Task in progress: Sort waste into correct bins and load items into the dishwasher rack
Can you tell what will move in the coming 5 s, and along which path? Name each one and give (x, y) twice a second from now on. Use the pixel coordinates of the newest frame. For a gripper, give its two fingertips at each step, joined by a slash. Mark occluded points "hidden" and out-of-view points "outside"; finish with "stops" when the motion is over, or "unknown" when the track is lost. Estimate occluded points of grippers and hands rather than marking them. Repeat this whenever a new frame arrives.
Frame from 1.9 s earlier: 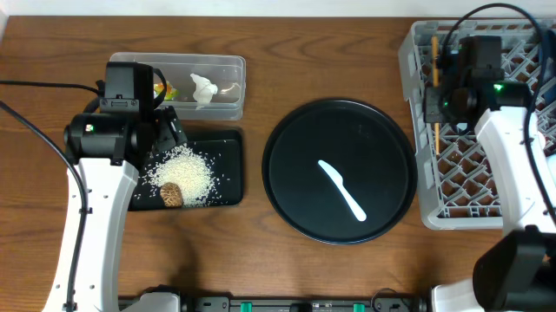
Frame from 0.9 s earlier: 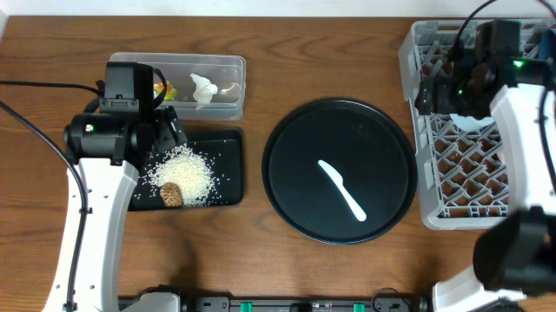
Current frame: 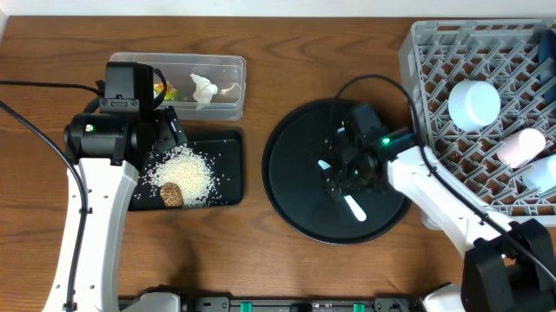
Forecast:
white plastic knife: (342, 190) (342, 190) (342, 190) (342, 190) (343, 191) (342, 177) (383, 126) hidden hidden hidden hidden
right gripper: (330, 185)/(352, 175) (333, 194)/(352, 185) (336, 193)/(351, 186) (338, 193)/(349, 187) (339, 193)/(348, 189) (339, 180)/(348, 176) (378, 128)/(388, 125) (406, 108)/(417, 106) (429, 98)/(441, 98) (426, 137)/(445, 143) (423, 177)/(448, 187)

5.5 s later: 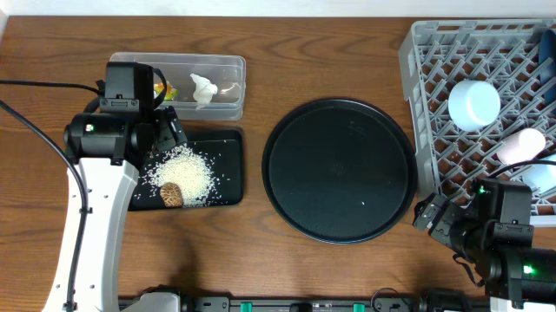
left gripper: (139, 141)/(176, 130) (139, 141)/(176, 130) (139, 141)/(176, 130) (139, 141)/(176, 130) (139, 141)/(176, 130) (139, 141)/(176, 130) (139, 141)/(176, 130) (139, 141)/(176, 130) (140, 148)/(180, 138) (142, 163)/(190, 158) (144, 176)/(197, 173)
right gripper: (420, 216)/(452, 232) (415, 208)/(450, 221) (407, 192)/(447, 198) (406, 180)/(450, 182) (410, 173)/(455, 175) (410, 175)/(453, 179) stops

